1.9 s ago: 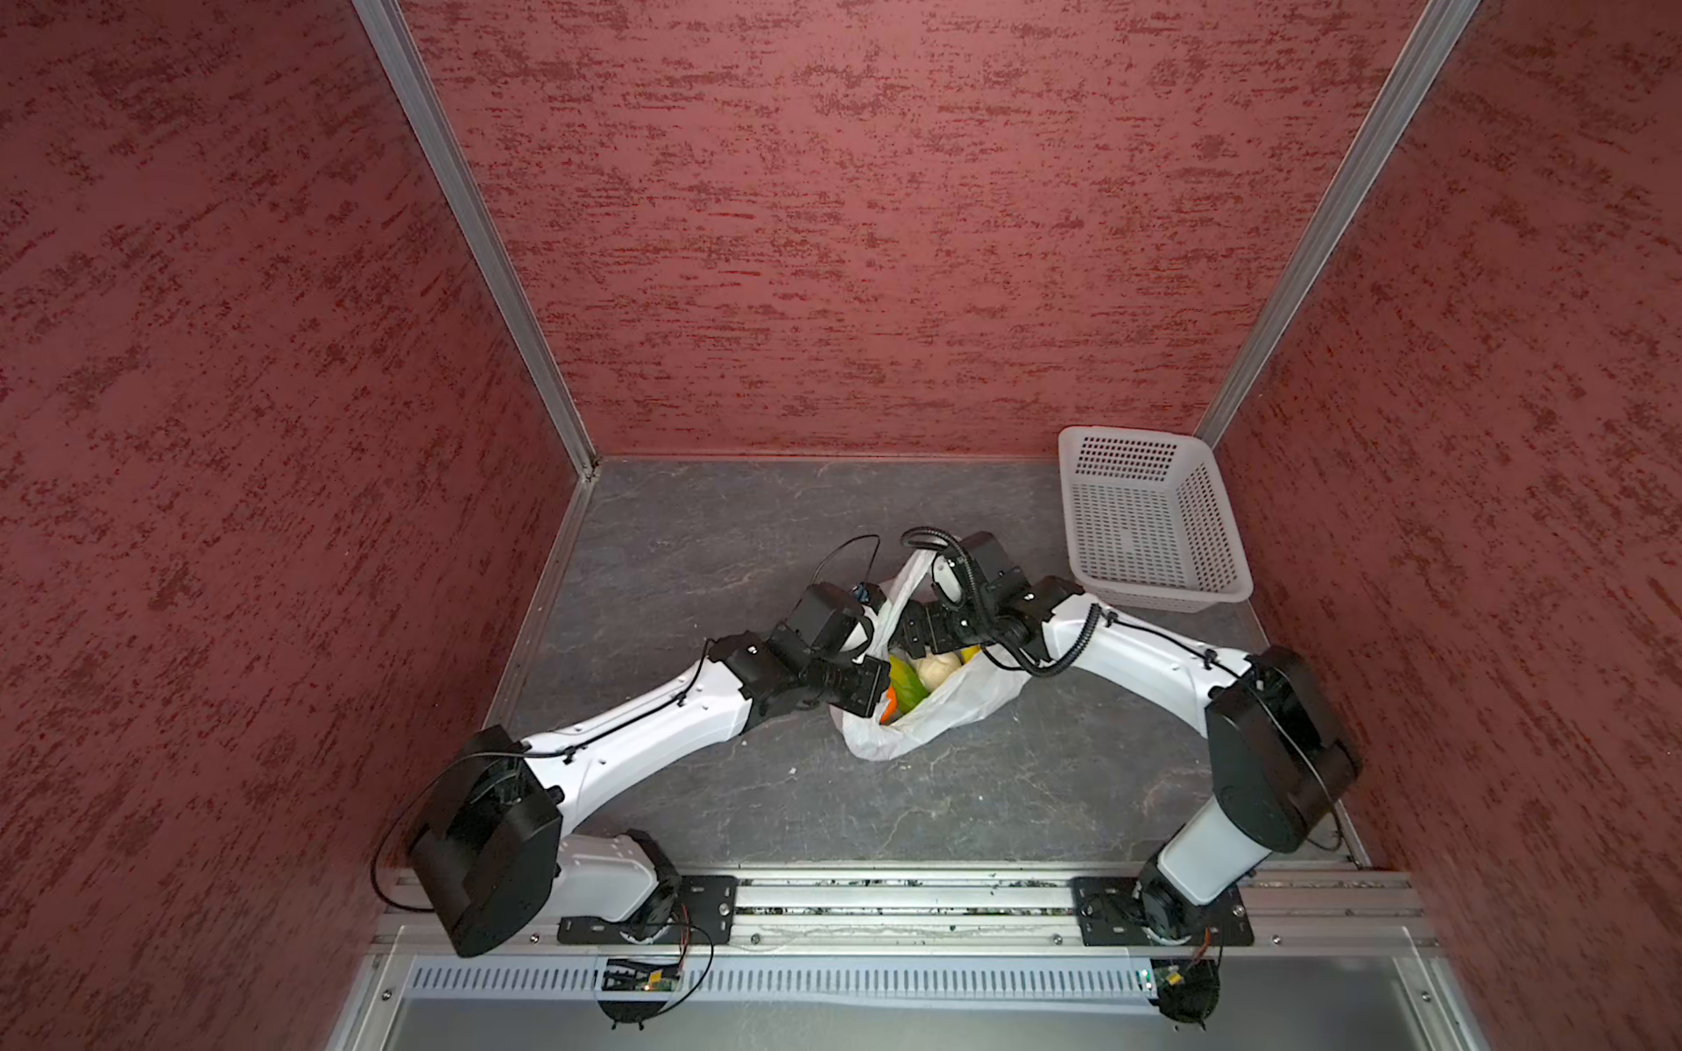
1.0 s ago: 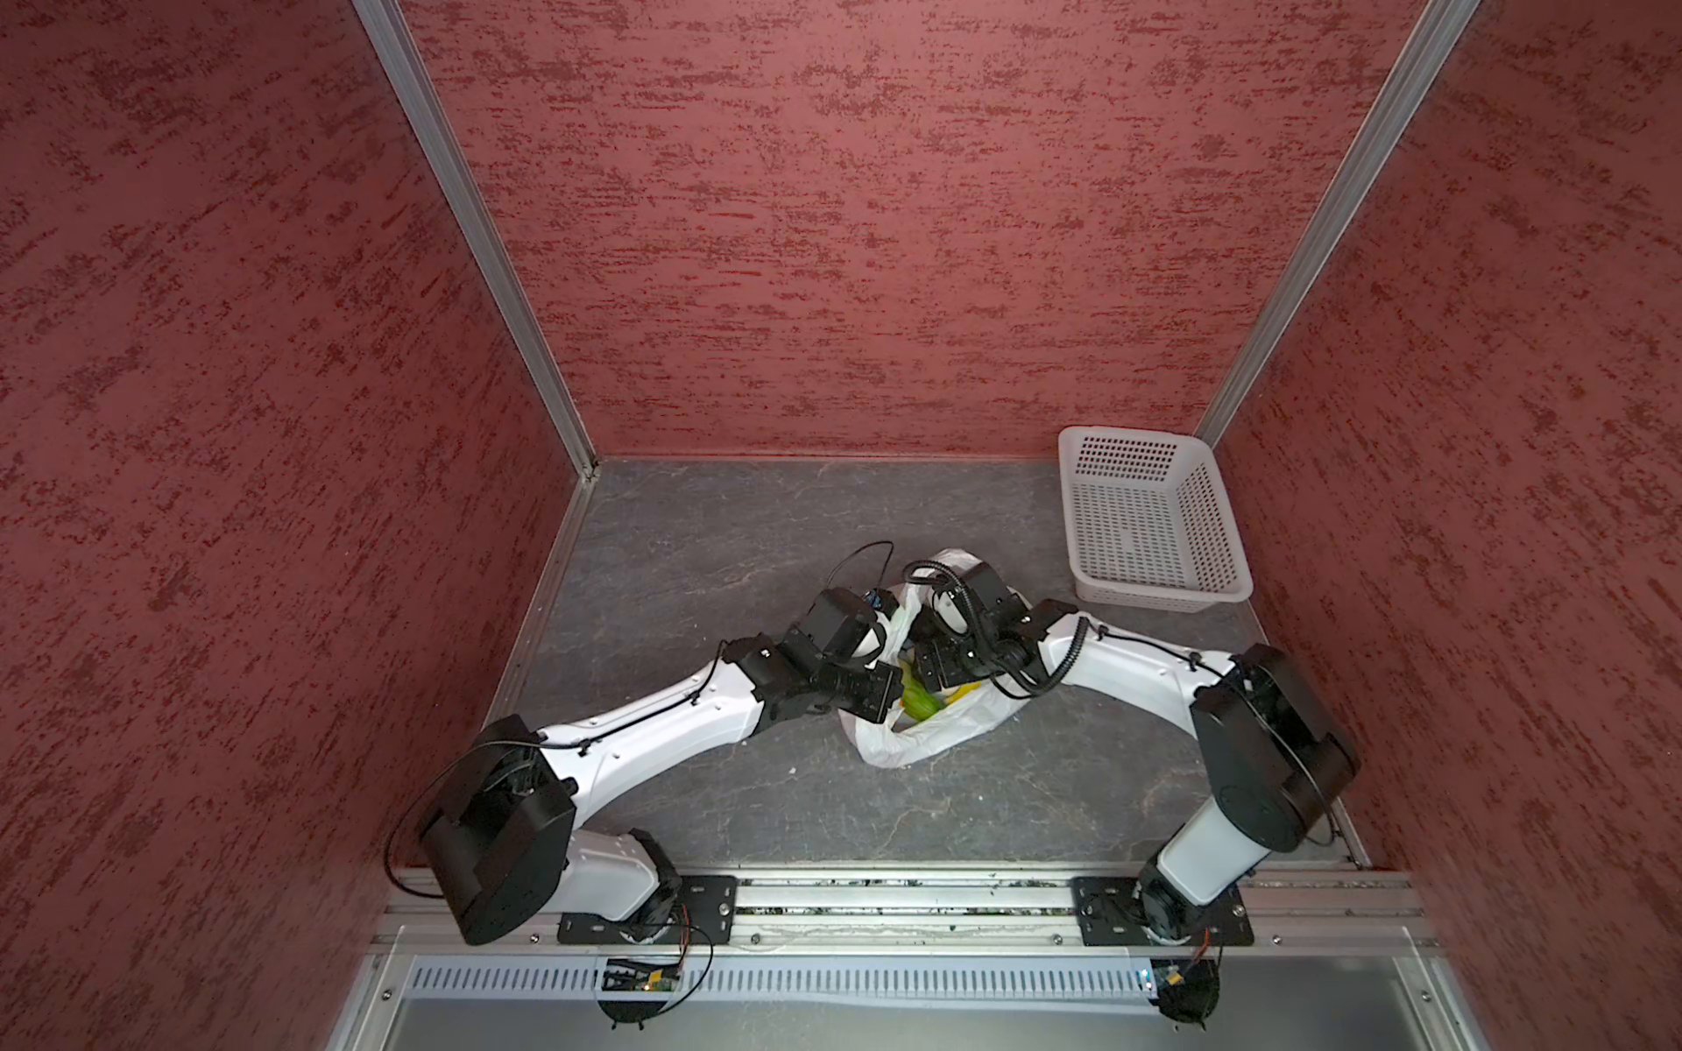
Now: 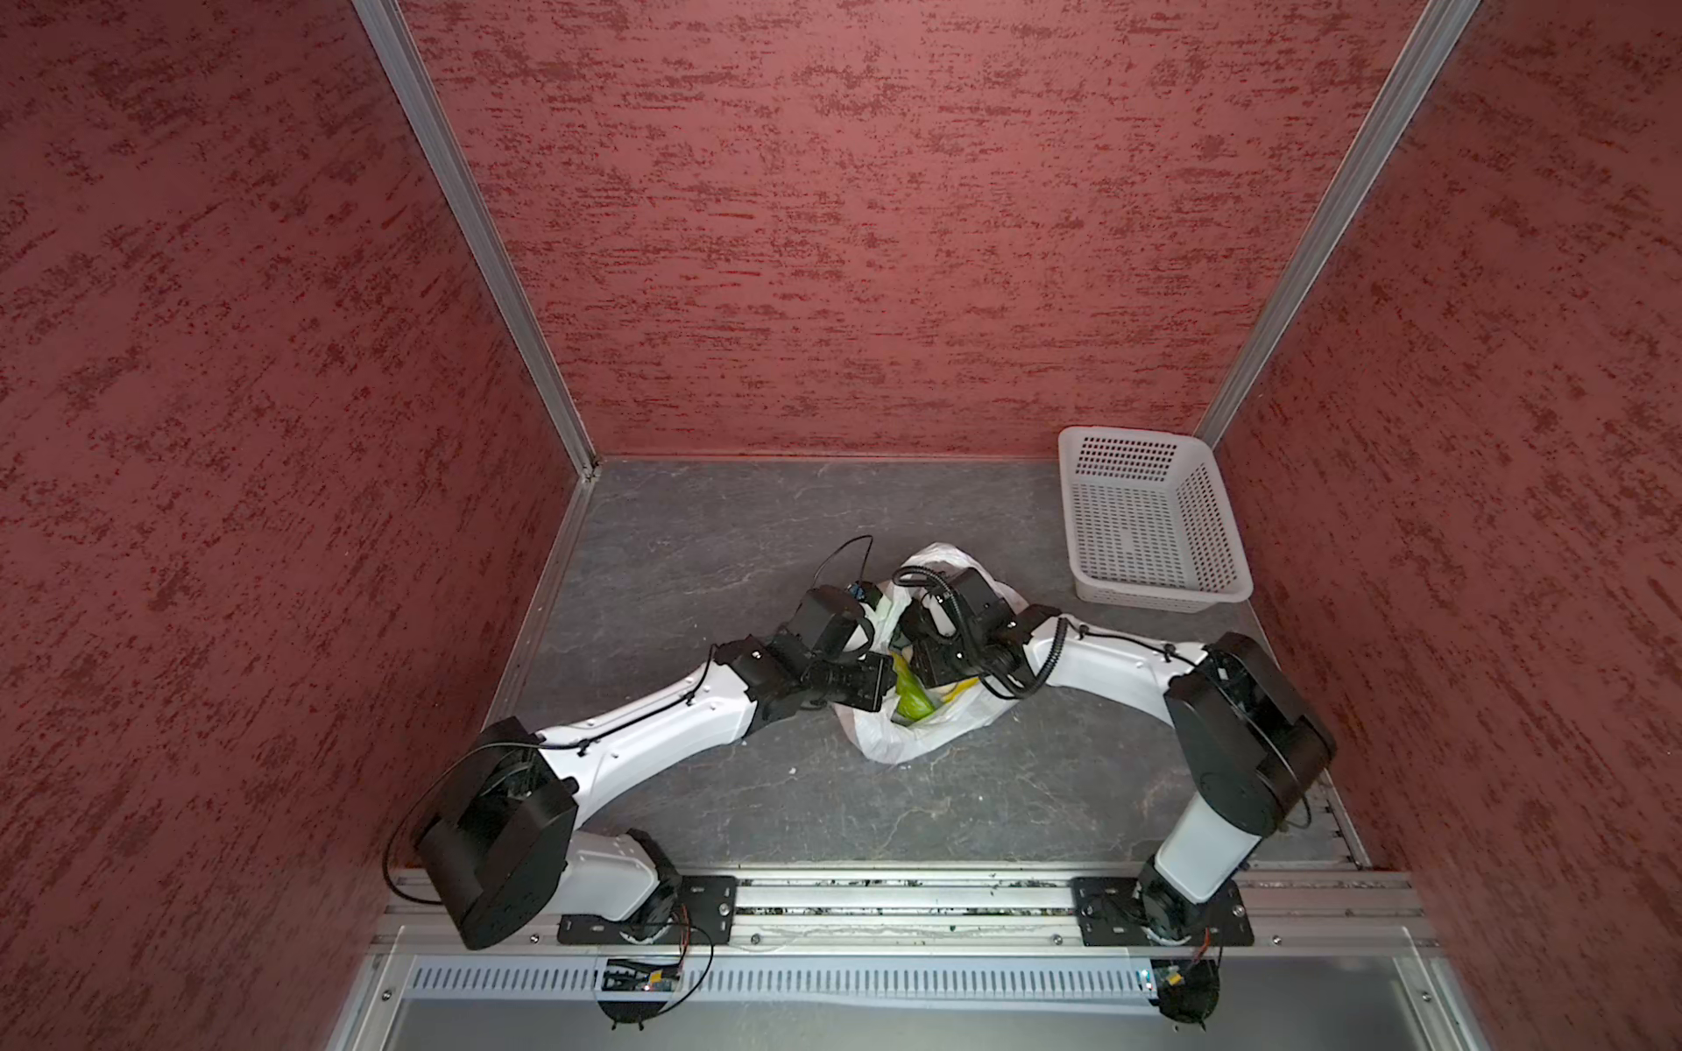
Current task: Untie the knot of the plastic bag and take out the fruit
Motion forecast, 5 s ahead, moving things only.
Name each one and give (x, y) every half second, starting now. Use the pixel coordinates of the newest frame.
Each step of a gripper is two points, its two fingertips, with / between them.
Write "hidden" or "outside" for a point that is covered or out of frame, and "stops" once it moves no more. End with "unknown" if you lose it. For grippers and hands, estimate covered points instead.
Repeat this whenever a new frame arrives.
beige round fruit: (912, 657) (910, 652) (918, 627) (1031, 534) (1088, 538) (1109, 554) stops
robot's left gripper: (893, 679)/(895, 679) (893, 672)/(894, 672) (889, 659)/(890, 659) (889, 659)/(890, 659) (890, 659)/(891, 660) (892, 660)/(893, 660) (891, 660)/(893, 660) (891, 655)/(893, 655) stops
robot's right gripper: (912, 668)/(948, 658) (907, 663)/(943, 653) (918, 642)/(956, 634) (1021, 522)/(1063, 528) (1098, 510)/(1134, 526) (1094, 526)/(1140, 548) (1075, 507)/(1134, 528) (947, 562)/(1006, 558) (916, 675)/(972, 652) (905, 676)/(952, 654) (893, 636)/(945, 624)

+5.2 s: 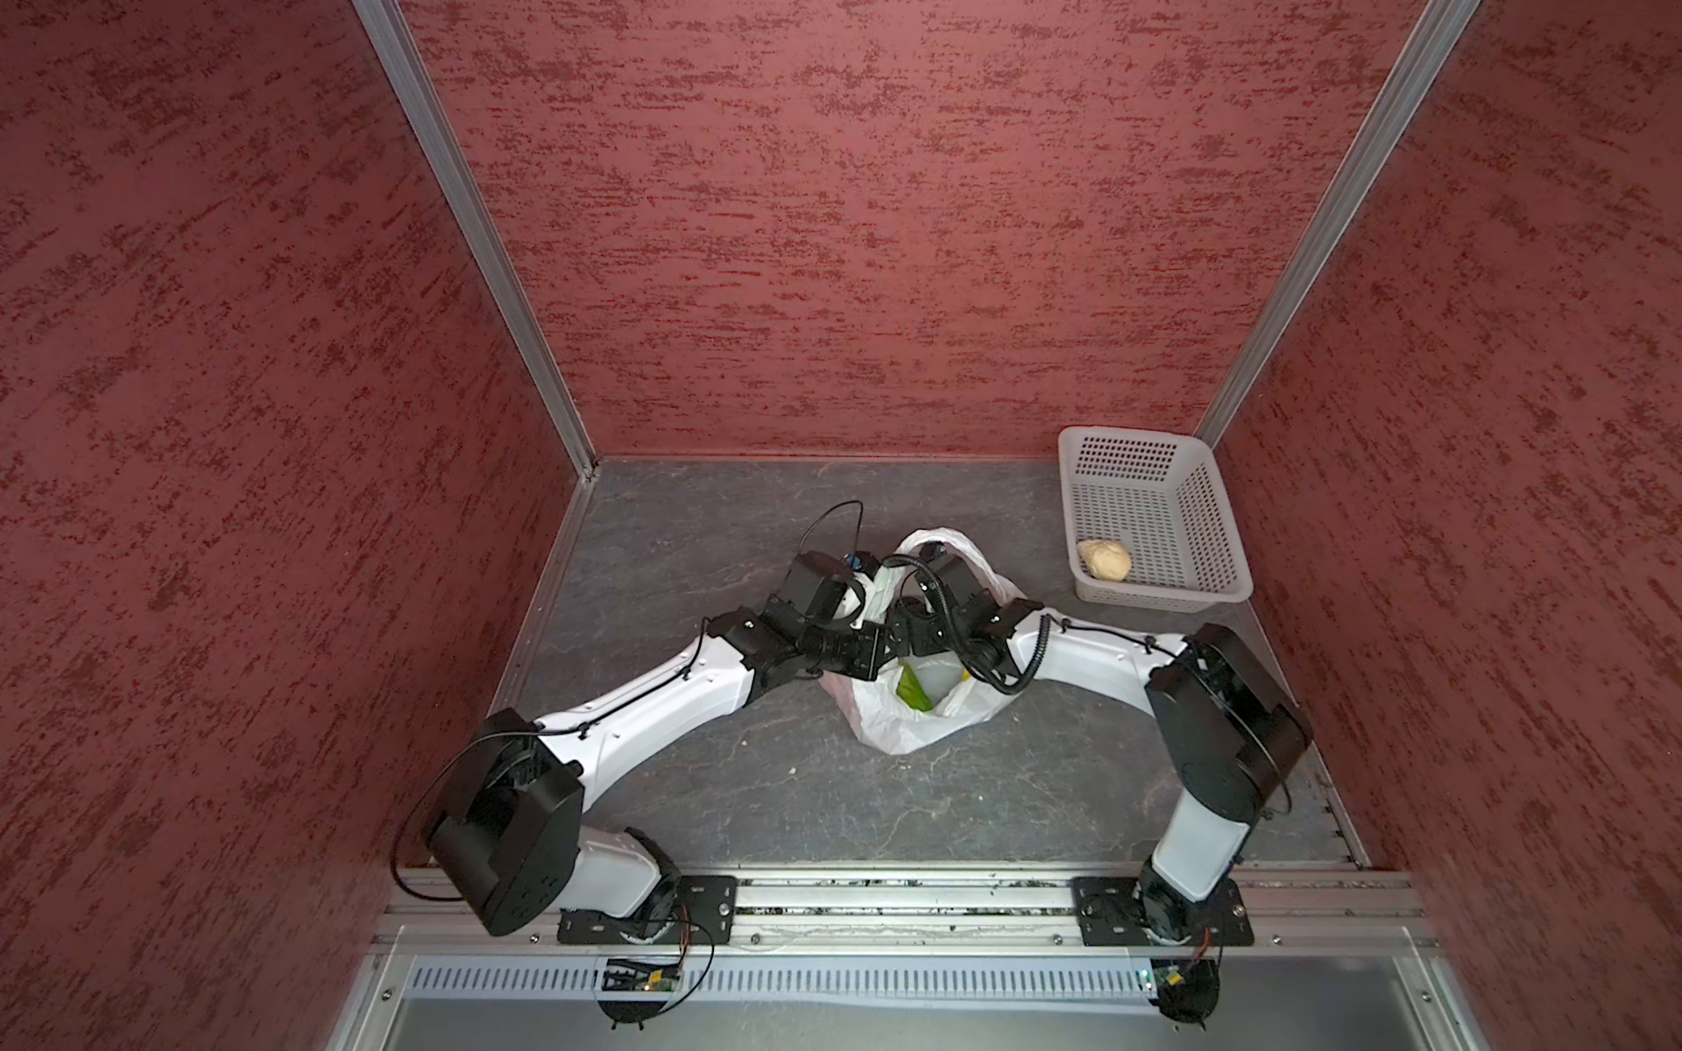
dark avocado: (909, 620) (909, 620) (910, 619) (918, 619) (935, 604) (976, 578) (1050, 571) (1124, 565) (1158, 568) stops
robot's right gripper: (893, 627)/(949, 616) (895, 618)/(935, 612) (903, 622)/(930, 618) (908, 620)/(936, 617) (922, 617)/(951, 615) (994, 545)/(1025, 548) (1113, 522)/(1141, 536) (1150, 539)/(1176, 556) (1134, 526)/(1187, 559) (1019, 525)/(1076, 537) (908, 594)/(964, 581)

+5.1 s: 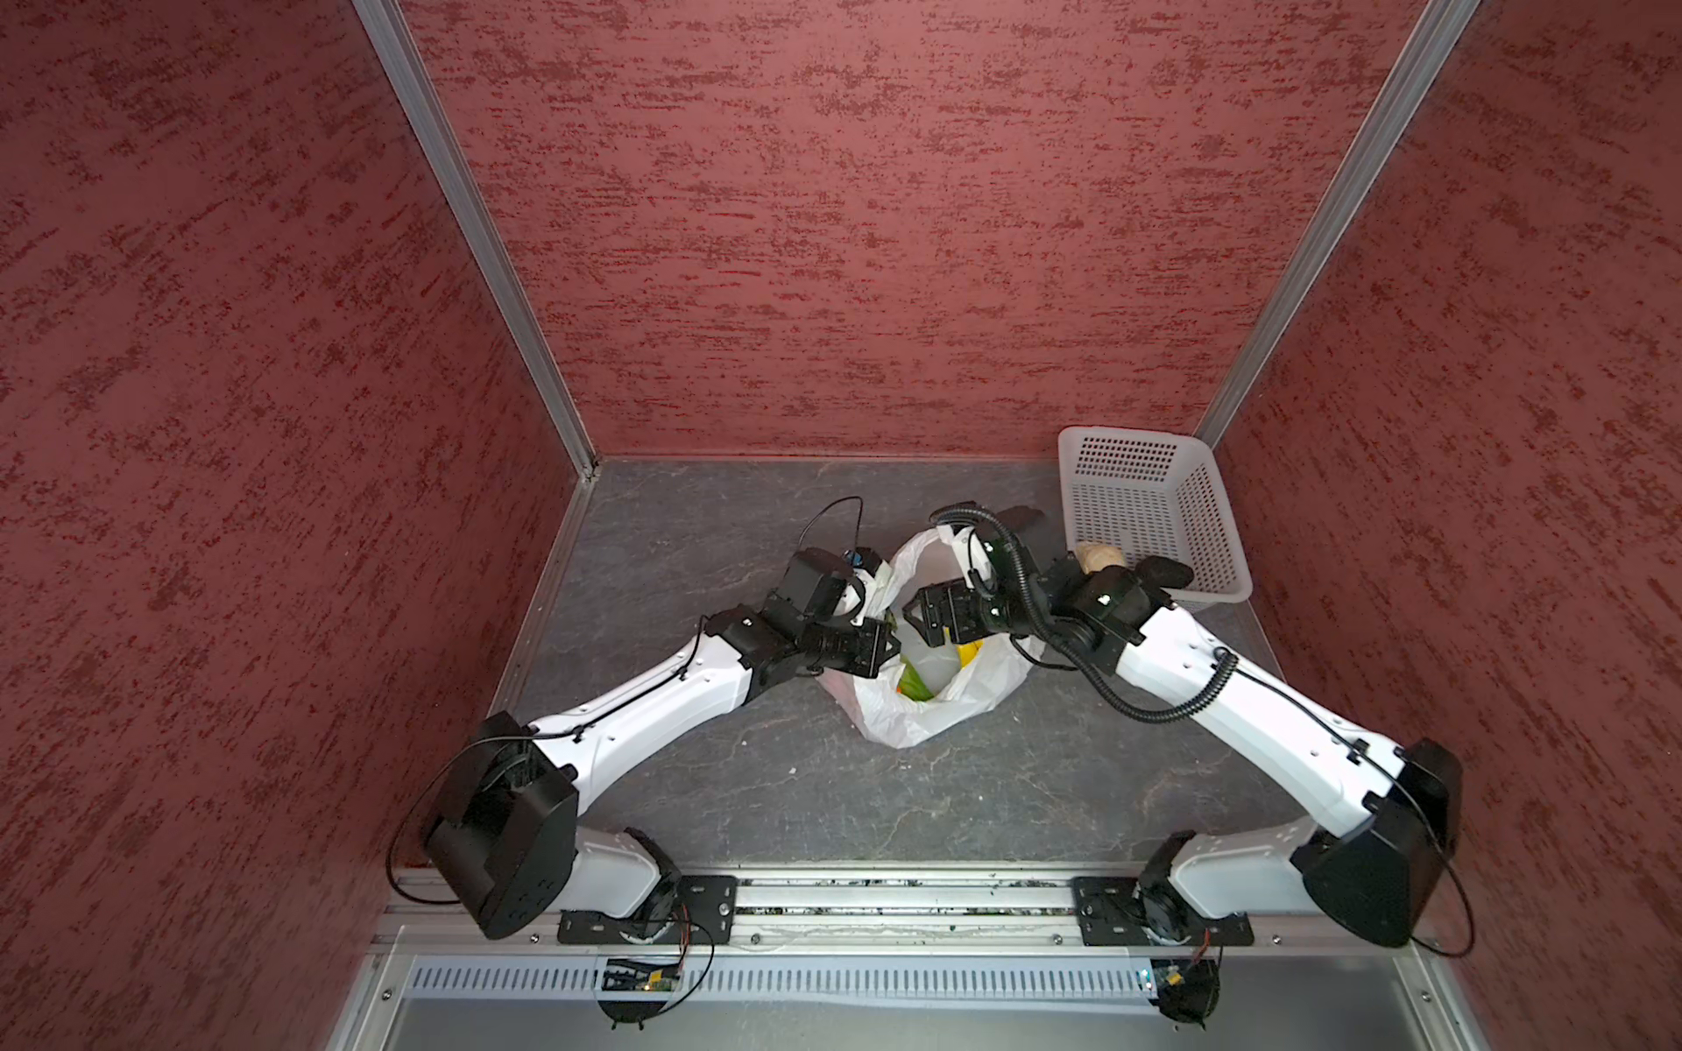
yellow banana: (954, 633) (954, 634) (954, 636) (952, 636) (949, 641) (946, 630) (947, 631) (992, 591) (1073, 539) (1125, 532) (1119, 532)
robot's right gripper: (906, 612)/(961, 597) (921, 662)/(973, 641) (917, 638)/(966, 622) (927, 634)/(979, 620) (935, 629)/(957, 624) (934, 611)/(950, 608) (935, 621)/(953, 619) (963, 589)/(984, 587) (1087, 522)/(1107, 530) (1139, 512)/(1156, 525) (1133, 493)/(1171, 525)

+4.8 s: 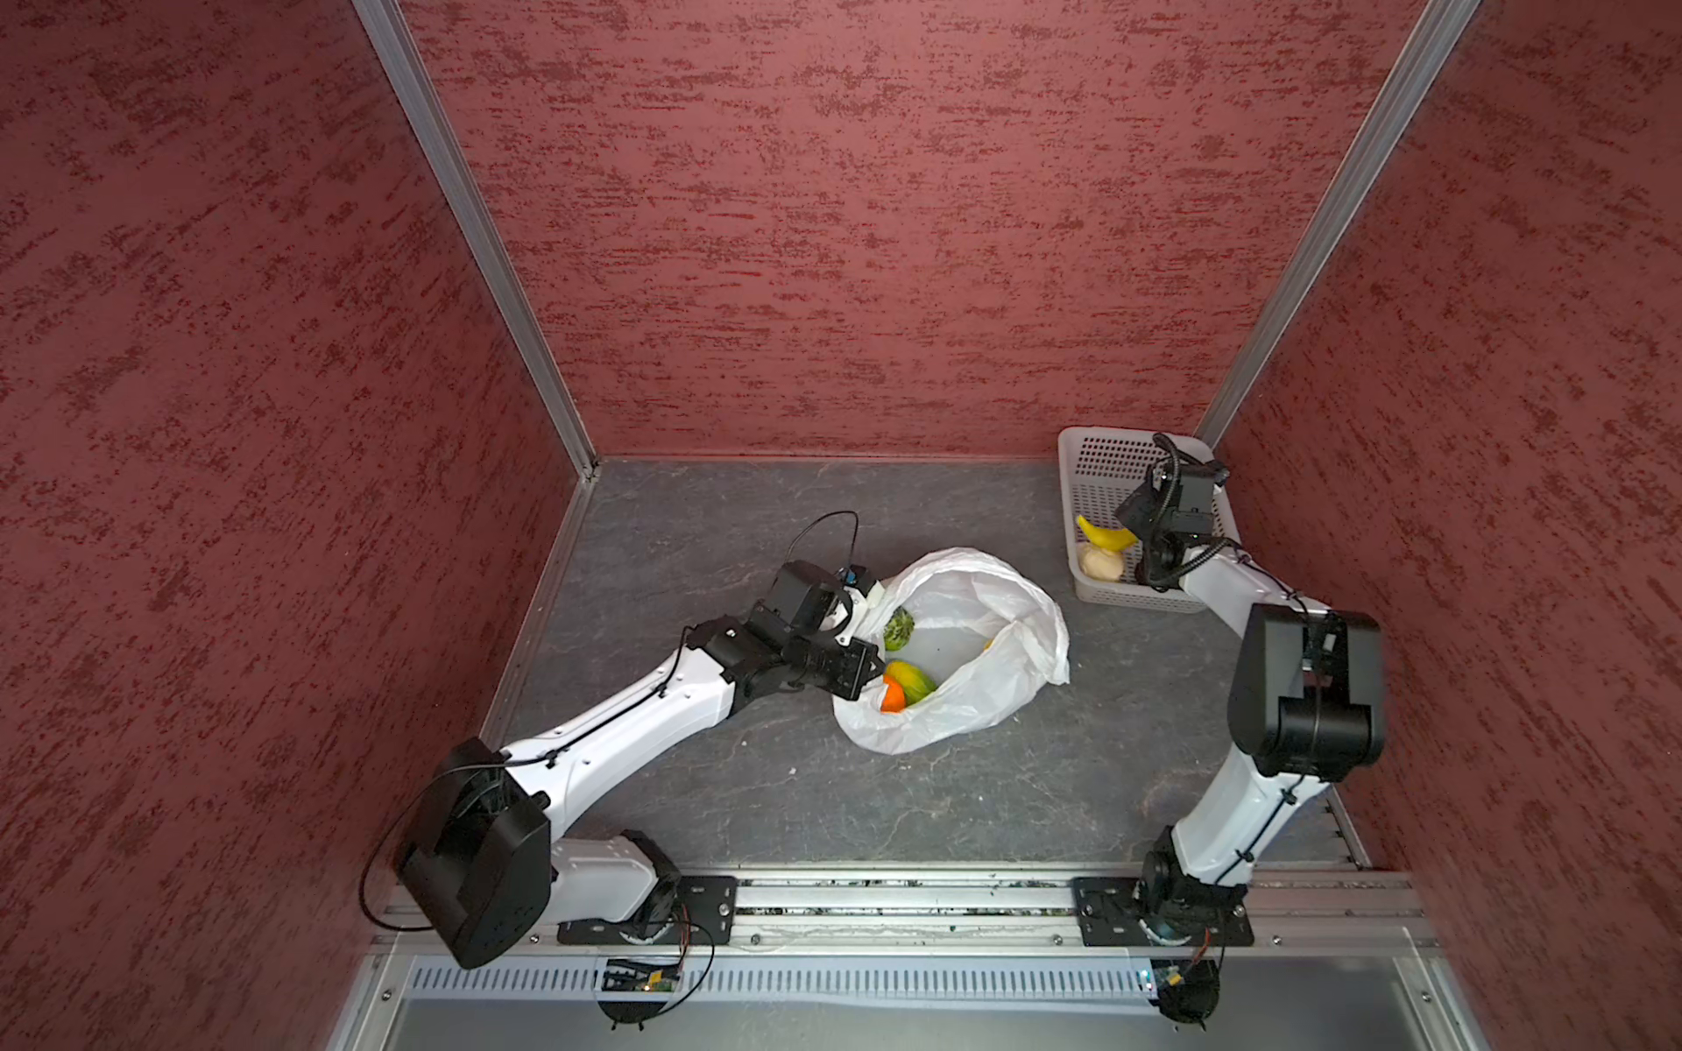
green-yellow mango: (909, 681) (907, 688) (907, 688) (907, 688) (910, 687) (914, 686) (930, 709) (928, 699) (926, 691) stops
robot's right gripper: (1136, 497)/(1168, 524) (1121, 499)/(1160, 530) (1013, 511)/(1061, 527) (912, 602)/(966, 587) (900, 669)/(953, 649) (896, 687)/(947, 675) (894, 690)/(953, 684) (879, 632)/(935, 641) stops

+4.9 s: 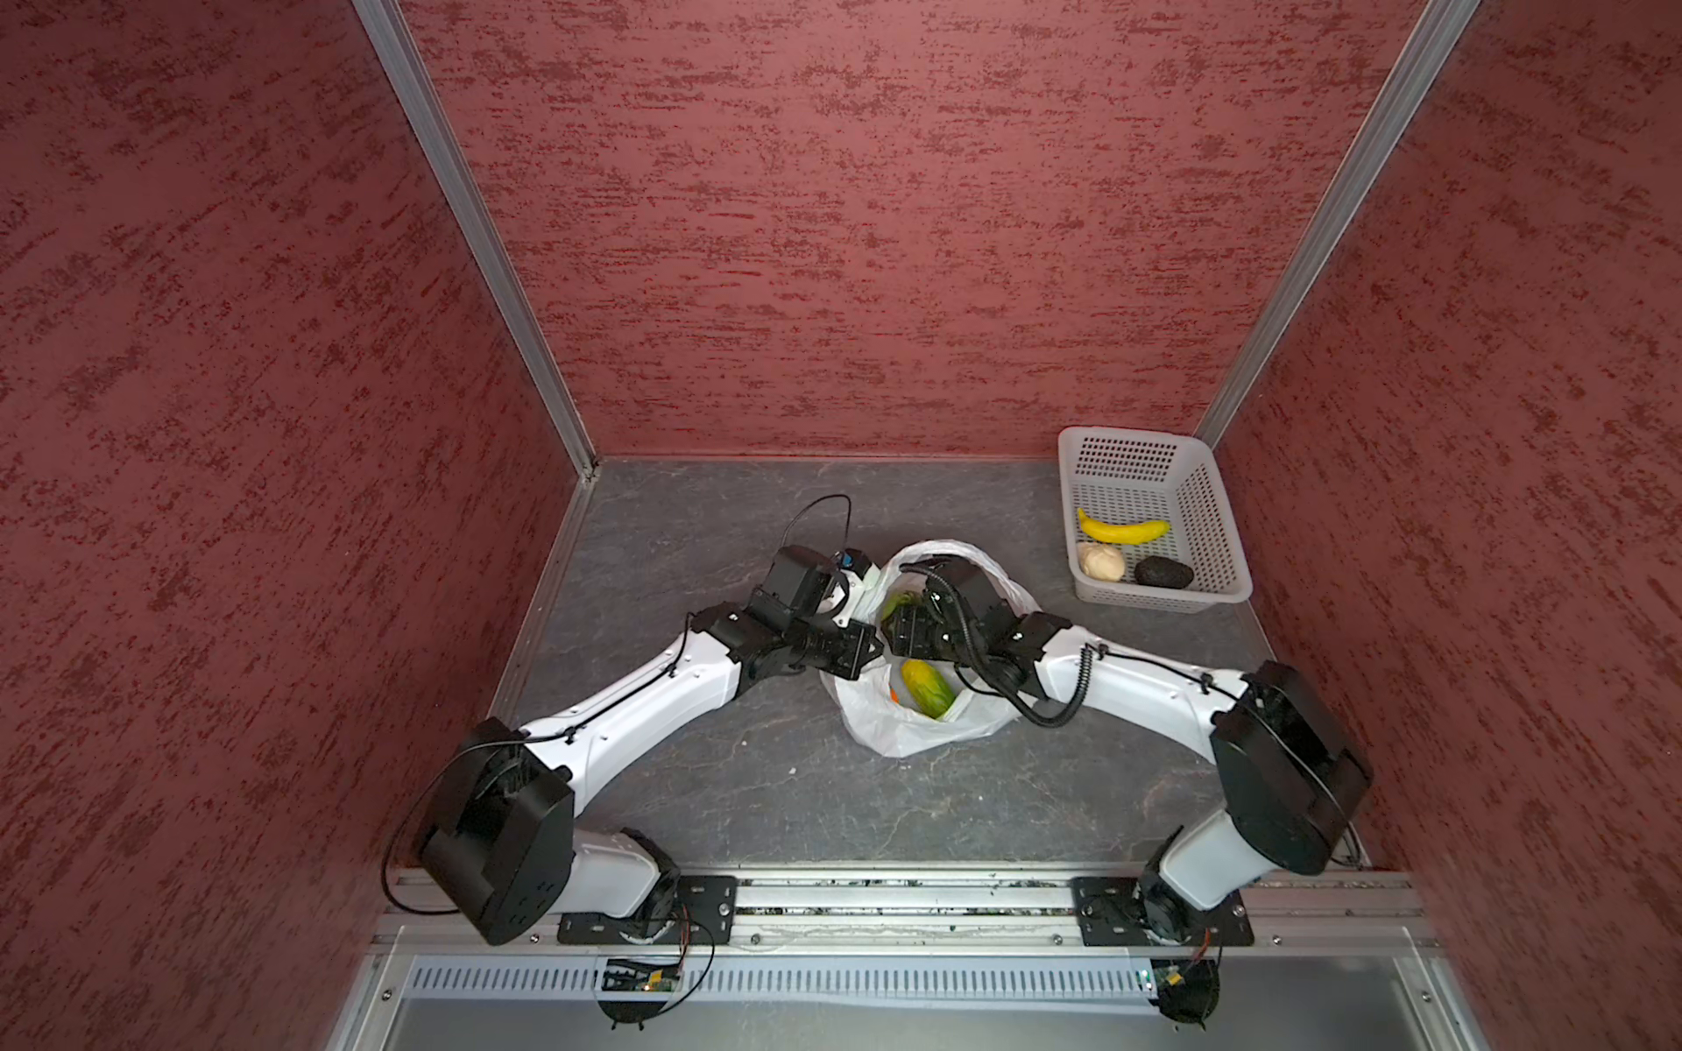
white plastic bag: (933, 649) (938, 638) (946, 612) (942, 608) (939, 607) (941, 617) stops
green spotted fruit: (901, 617) (904, 607) (904, 620) (956, 561) (1024, 514) (1113, 511) (1122, 532) (1120, 544) hidden hidden (1120, 544)
green-yellow mango: (925, 686) (930, 678) (922, 657) (922, 649) (920, 644) (915, 648) stops
orange fruit: (893, 694) (893, 686) (901, 667) stops
robot's right gripper: (884, 627)/(925, 631) (887, 617)/(931, 616) (887, 635)/(930, 632) (892, 606)/(935, 606) (1007, 512)/(1047, 530) (1100, 493)/(1135, 522) (1120, 509)/(1153, 539) (1123, 505)/(1166, 544) (1039, 490)/(1089, 518) (916, 542)/(975, 541) (897, 610)/(955, 598)

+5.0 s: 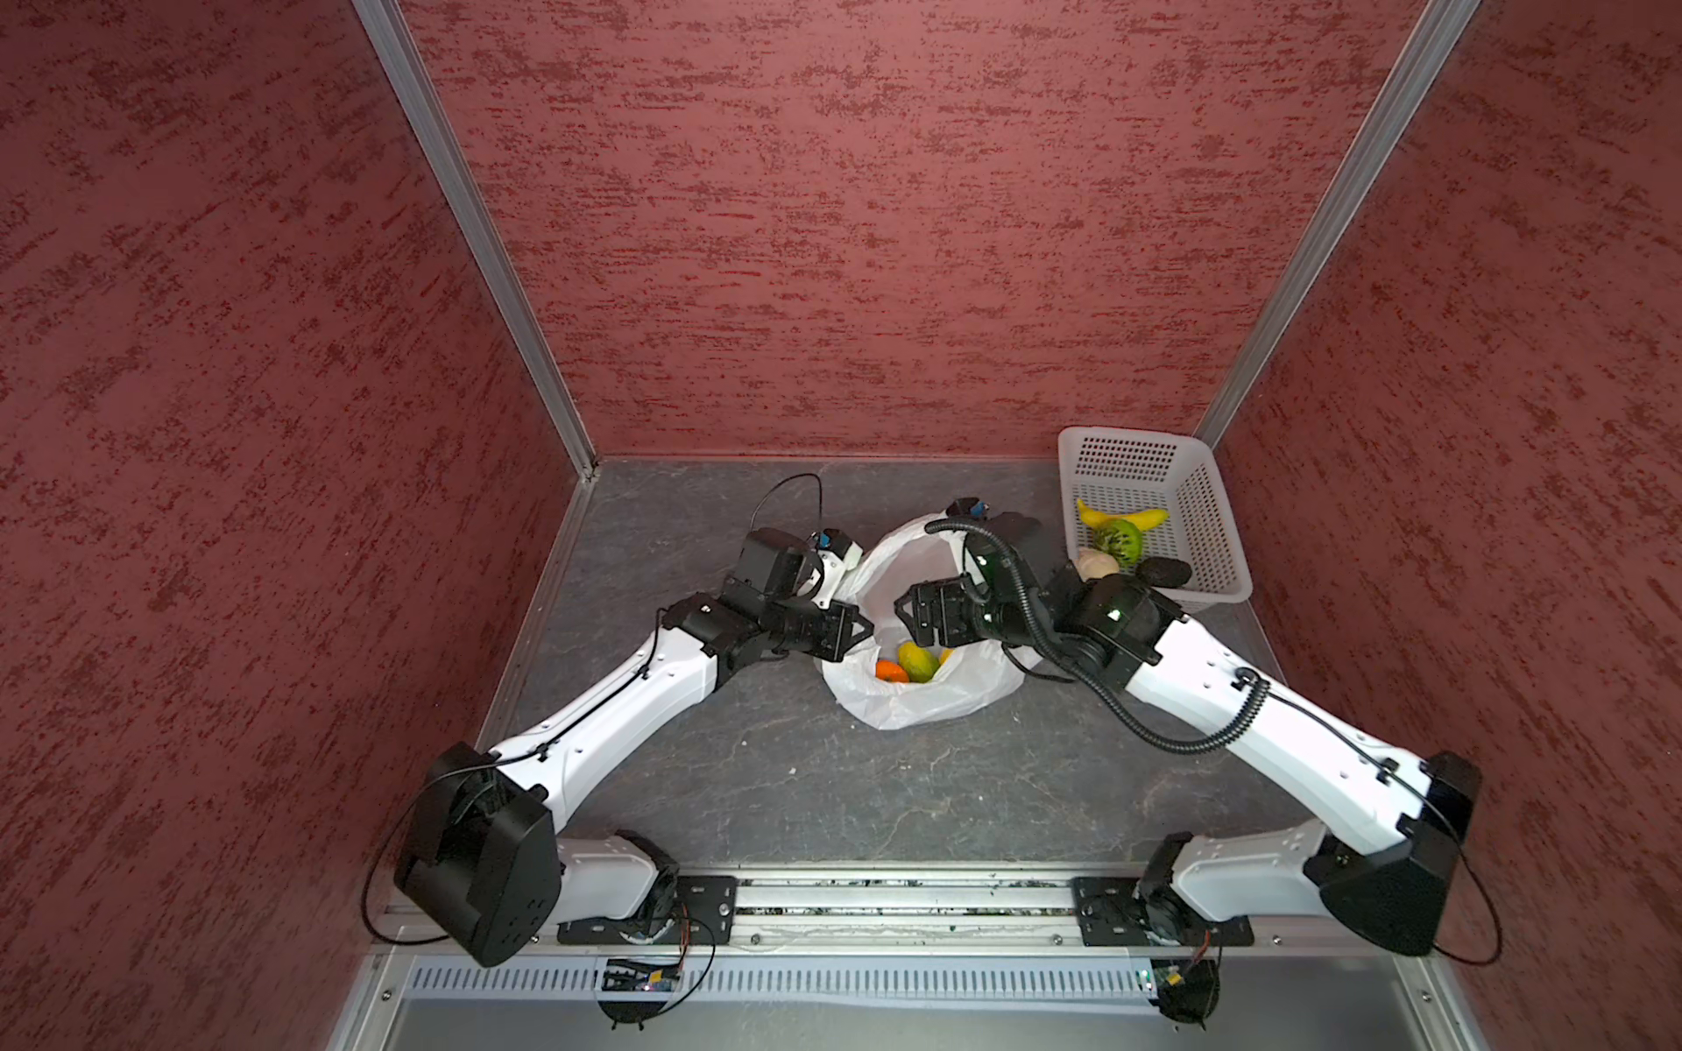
white plastic bag: (933, 623) (928, 625) (930, 641) (932, 656) (932, 660) (931, 649) (930, 638) (927, 638) (925, 629) (936, 651) (940, 661)
green-yellow mango: (915, 660) (915, 652) (918, 670) (921, 688) (924, 694) (927, 683) (938, 673) hidden (933, 673) (952, 690) (961, 698)
orange fruit: (891, 670) (888, 665) hidden hidden hidden hidden hidden hidden (909, 686) (924, 705) (930, 714)
small yellow fruit: (951, 654) hidden hidden hidden (954, 688) hidden hidden hidden hidden hidden hidden
robot's left gripper: (870, 629)/(871, 630) (870, 629)/(871, 630) (866, 634)/(867, 634) (885, 665)/(886, 665) (892, 679)/(894, 680) (888, 645)/(889, 645) (898, 634)/(900, 634) (884, 631)/(885, 631) (894, 640)/(896, 640) (914, 689)/(915, 690) (918, 705)/(920, 706)
robot's right gripper: (897, 607)/(955, 595) (884, 633)/(936, 622) (947, 697)/(998, 685) (936, 688)/(994, 682) (918, 667)/(971, 669) (930, 689)/(981, 686) (890, 669)/(946, 653) (888, 688)/(943, 671) (879, 654)/(936, 640) (920, 657)/(979, 656) (927, 670)/(987, 674)

